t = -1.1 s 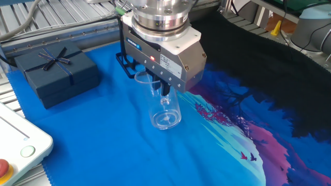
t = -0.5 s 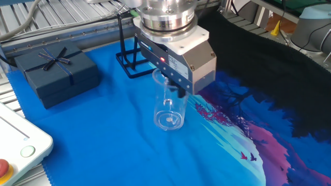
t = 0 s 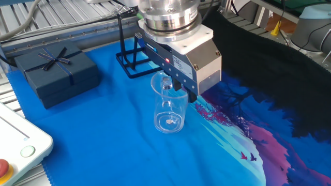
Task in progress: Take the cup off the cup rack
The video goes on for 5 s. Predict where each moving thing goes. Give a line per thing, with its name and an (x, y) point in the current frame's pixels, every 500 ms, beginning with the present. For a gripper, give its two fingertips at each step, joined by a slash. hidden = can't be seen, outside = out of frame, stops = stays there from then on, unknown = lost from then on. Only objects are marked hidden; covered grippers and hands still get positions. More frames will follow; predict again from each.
robot gripper: (177, 90)/(192, 102) (174, 86)/(190, 98) (148, 66)/(161, 76) (116, 41)/(125, 48) (116, 43)/(123, 49) (115, 45)/(121, 49) (116, 48)/(120, 50) (117, 52)/(121, 55) (118, 57)/(122, 59) stops

